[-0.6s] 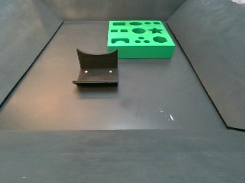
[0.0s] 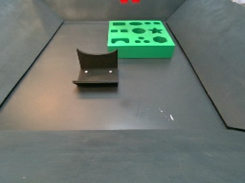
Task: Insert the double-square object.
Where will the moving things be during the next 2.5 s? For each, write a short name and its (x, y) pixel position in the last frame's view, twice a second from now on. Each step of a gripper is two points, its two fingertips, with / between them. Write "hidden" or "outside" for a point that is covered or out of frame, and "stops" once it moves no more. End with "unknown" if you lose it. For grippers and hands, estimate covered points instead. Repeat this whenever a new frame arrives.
red double-square peg: (130, 1) (129, 7) (127, 13) (119, 16) (118, 20) (118, 24)
robot gripper: outside (118, 1)/(139, 1) (116, 10)/(137, 10) (109, 13)/(129, 13) (109, 18)/(128, 18) (108, 23)/(127, 23)

